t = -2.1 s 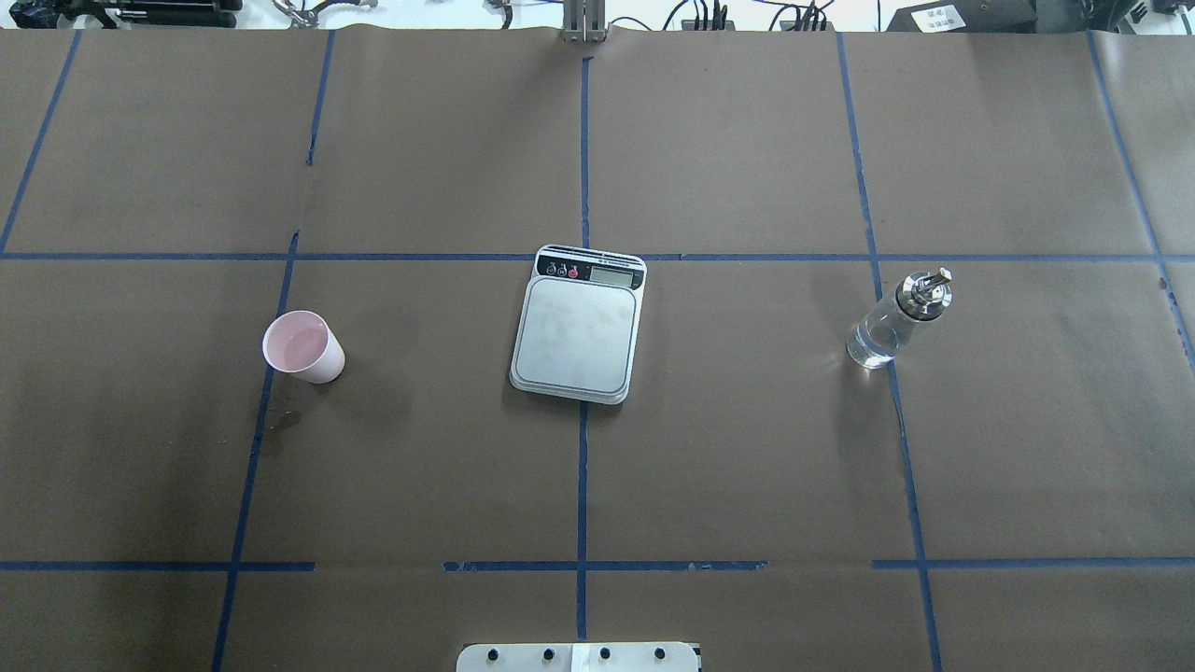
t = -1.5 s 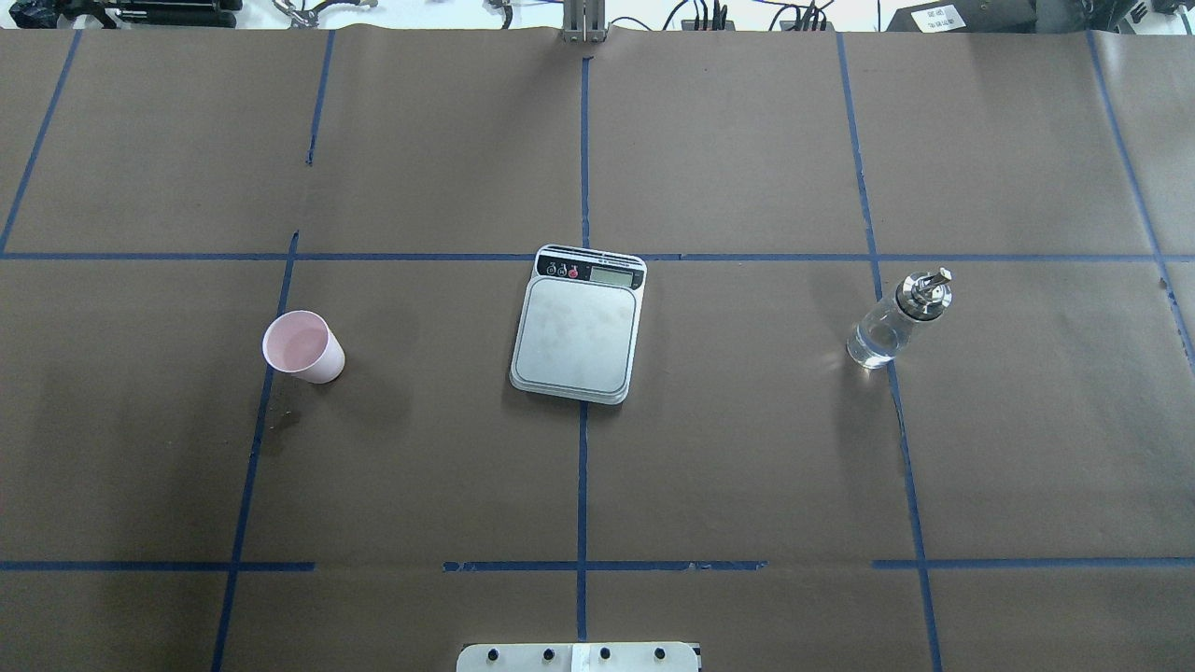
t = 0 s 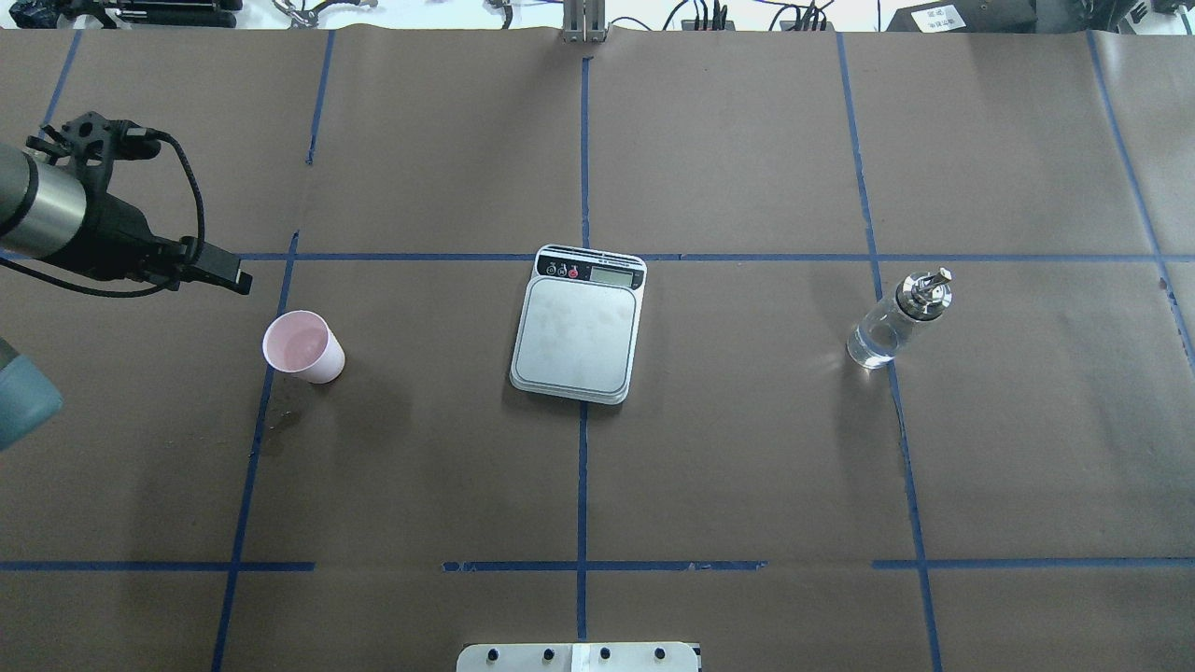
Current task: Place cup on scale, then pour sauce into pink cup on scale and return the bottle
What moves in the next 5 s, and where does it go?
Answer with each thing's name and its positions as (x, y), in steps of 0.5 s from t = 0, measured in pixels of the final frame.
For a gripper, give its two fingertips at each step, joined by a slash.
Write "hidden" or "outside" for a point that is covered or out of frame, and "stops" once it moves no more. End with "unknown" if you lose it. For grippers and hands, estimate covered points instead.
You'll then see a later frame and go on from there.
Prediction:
pink cup: (304, 347) (304, 347) (304, 347) (304, 347) (304, 347) (313, 341) (340, 321) (442, 291) (547, 287) (580, 297) (581, 303)
robot's left gripper: (178, 280)/(243, 284) (226, 317)/(292, 321) (231, 326)/(293, 330) (238, 333)/(294, 337) (244, 340)/(296, 344) (268, 342)/(286, 343) (286, 333)/(289, 333) (409, 290)/(412, 289) (537, 287)/(540, 287) (558, 298)/(560, 298) (549, 301)/(551, 301)
robot's right gripper: outside (1185, 249)/outside (1177, 252)/outside stops

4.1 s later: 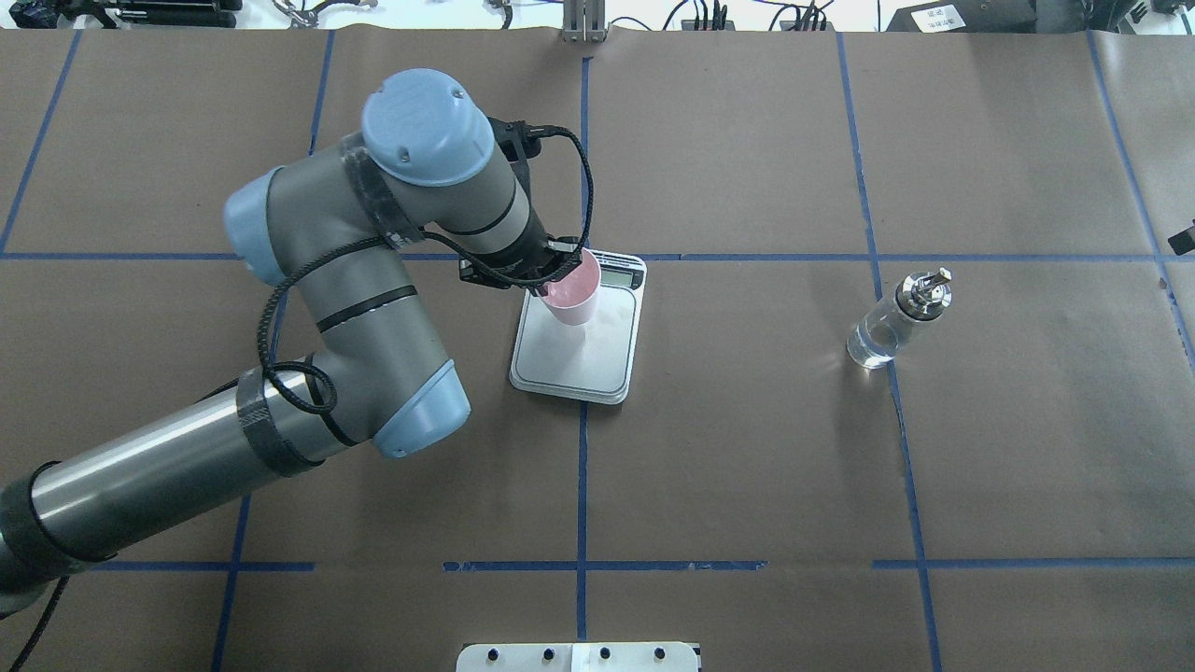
robot's left gripper: (552, 291)/(554, 291) (556, 299)/(559, 299) (547, 302)/(549, 302) (542, 304)/(547, 303) (534, 304)/(564, 301) (474, 275)/(510, 270) (447, 251)/(483, 245) (446, 250)/(482, 244) (442, 241)/(479, 235) (431, 228)/(467, 221) (346, 211)/(385, 214)
robot's right gripper: (1174, 249)/outside (1175, 249)/outside (1175, 249)/outside (1174, 249)/outside (1169, 243)/outside (1070, 231)/(1124, 220) (997, 274)/(1046, 263) (973, 349)/(1023, 328) (897, 390)/(957, 368) (881, 383)/(948, 373) (881, 363)/(951, 356)

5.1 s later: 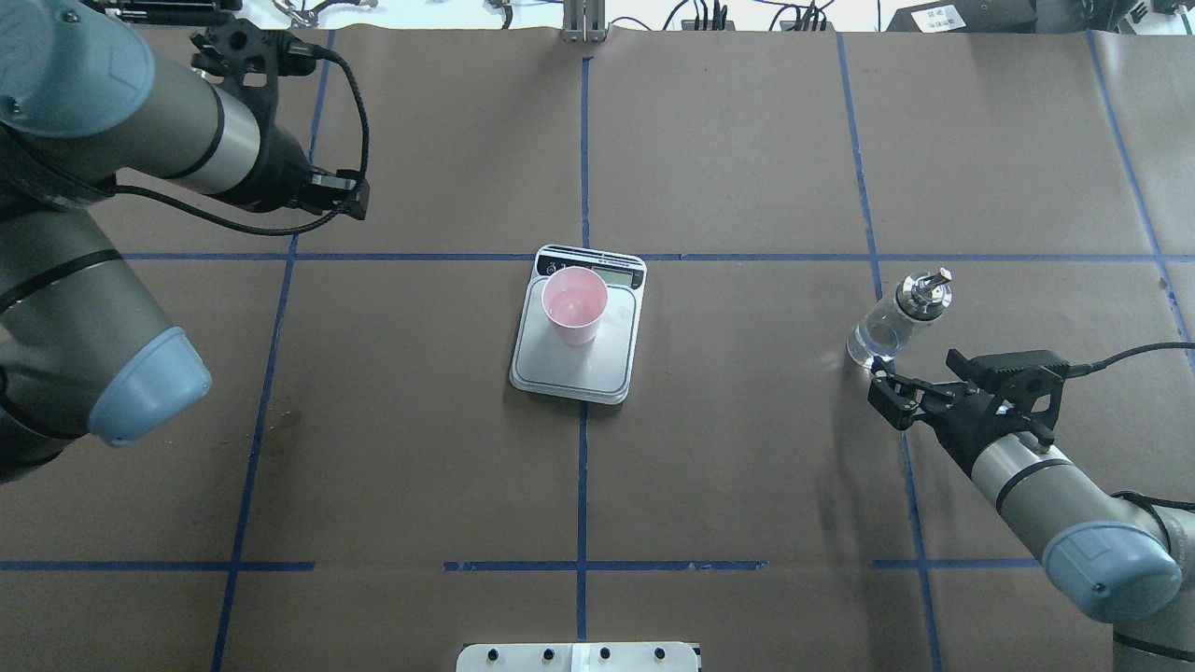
robot's left gripper: (323, 205)/(363, 209) (207, 187)/(247, 200) (184, 192)/(225, 206) stops
robot's right gripper: (877, 361)/(947, 355) (865, 352)/(934, 346) (858, 347)/(927, 343) (854, 349)/(922, 344) (859, 349)/(927, 344) (850, 341)/(918, 337) (852, 334)/(919, 330) (842, 326)/(909, 323) (844, 321)/(911, 319) (850, 316)/(909, 314) (851, 304)/(898, 302)

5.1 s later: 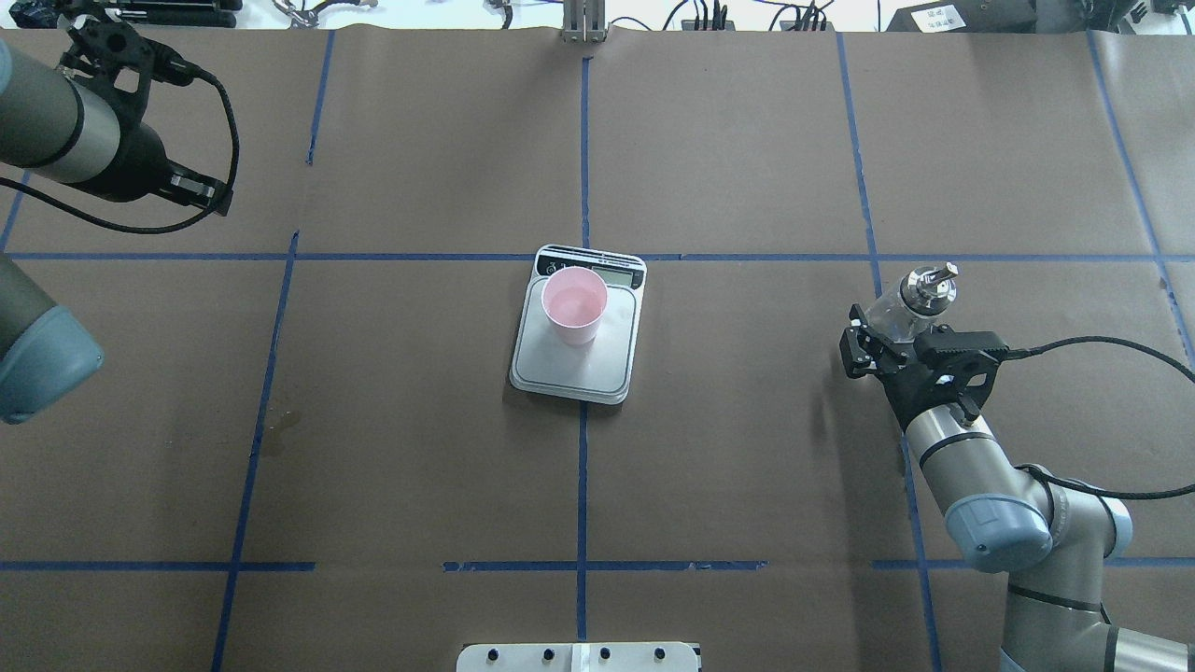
clear glass bottle with metal spout: (902, 312) (833, 289) (765, 267) (720, 255) (696, 252) (700, 250) (705, 252) (707, 255) (709, 266) (706, 277) (704, 277)
robot's left gripper: (180, 190)/(222, 204) (174, 183)/(216, 198) (173, 182)/(215, 197) (170, 180)/(212, 195) (161, 176)/(203, 191) stops
robot's right gripper: (843, 299)/(890, 296) (768, 278)/(818, 271) (708, 262)/(759, 252) (688, 263)/(738, 252) (675, 268)/(724, 253) (700, 263)/(745, 242) (717, 258)/(756, 232) (719, 256)/(752, 227) (722, 267)/(751, 236) stops

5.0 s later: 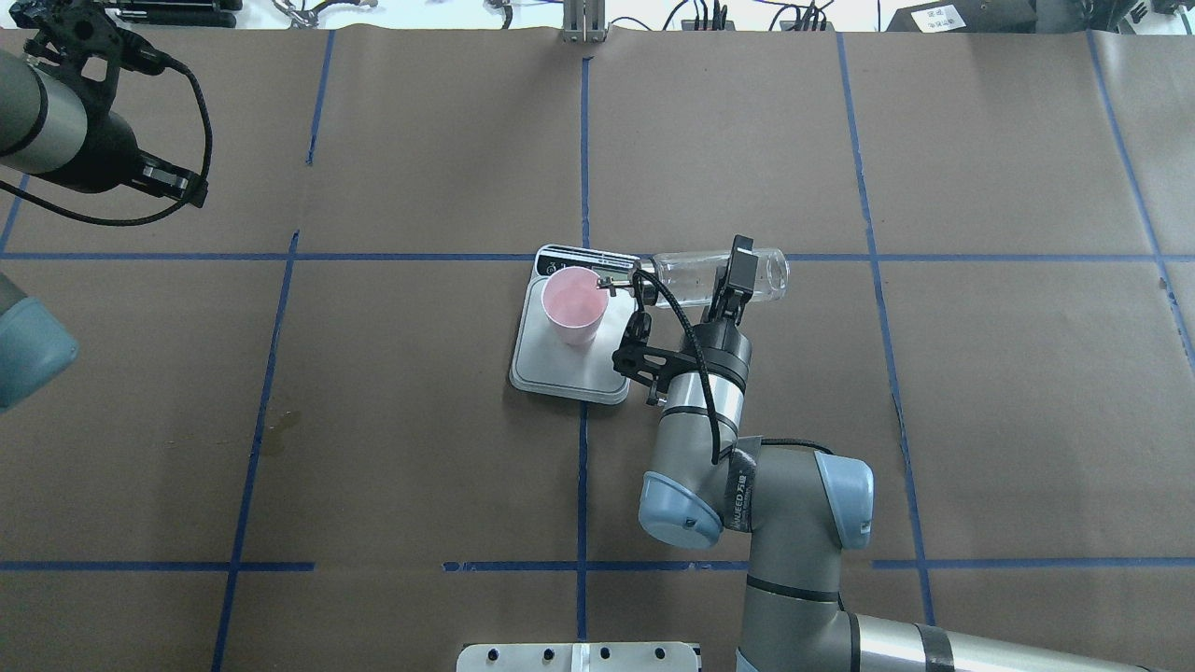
clear glass bottle with metal spout: (704, 278) (699, 265) (700, 256) (701, 249) (702, 242) (708, 229) (709, 224) (711, 223) (714, 221) (721, 225) (730, 235)
robot's right gripper: (727, 271)/(742, 239) (727, 259)/(738, 225) (730, 248)/(734, 213) (737, 235)/(734, 199) (741, 225)/(733, 189) (746, 216)/(736, 178) (748, 210)/(734, 172) (750, 207)/(735, 168) (755, 206)/(742, 167) (755, 208)/(744, 168) (758, 225)/(761, 186)

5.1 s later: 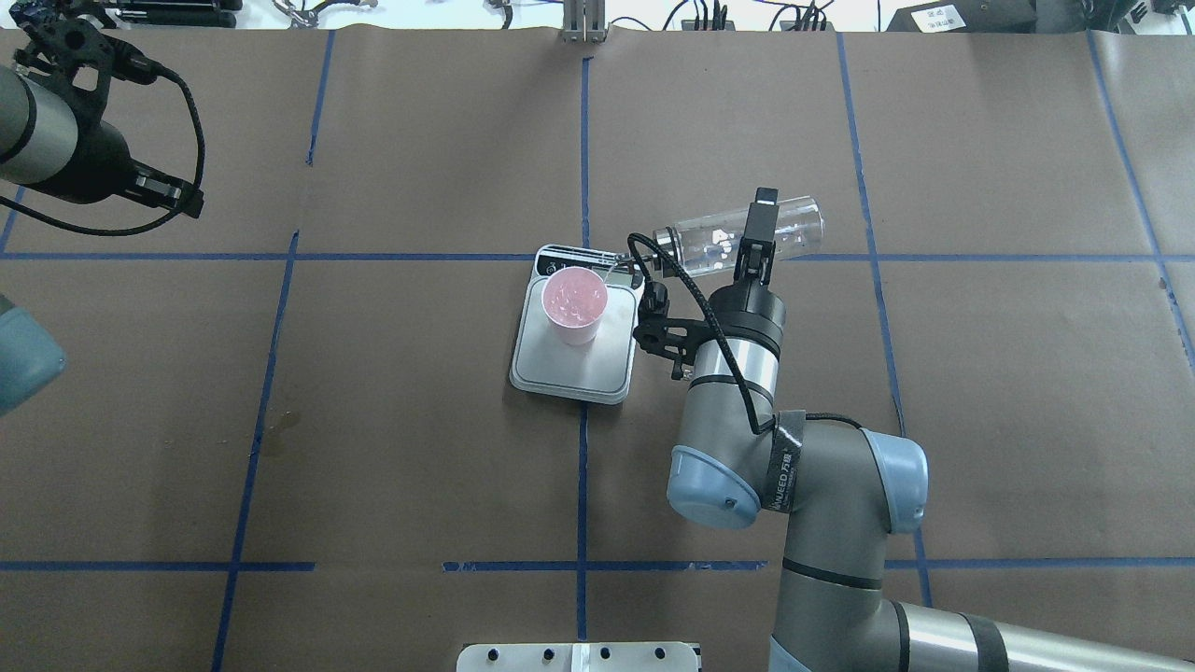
clear glass bottle with metal spout: (732, 237) (735, 246) (737, 257) (786, 277) (832, 288) (897, 305) (896, 315) stops
robot's right gripper: (760, 229)/(766, 191) (754, 242)/(774, 205) (739, 261)/(776, 229) (761, 277)/(811, 257) (830, 290)/(883, 280) (854, 299)/(904, 298) (850, 309)/(898, 309) (846, 308)/(893, 308) (852, 309)/(900, 310) (859, 310)/(906, 312) (854, 318)/(921, 319)

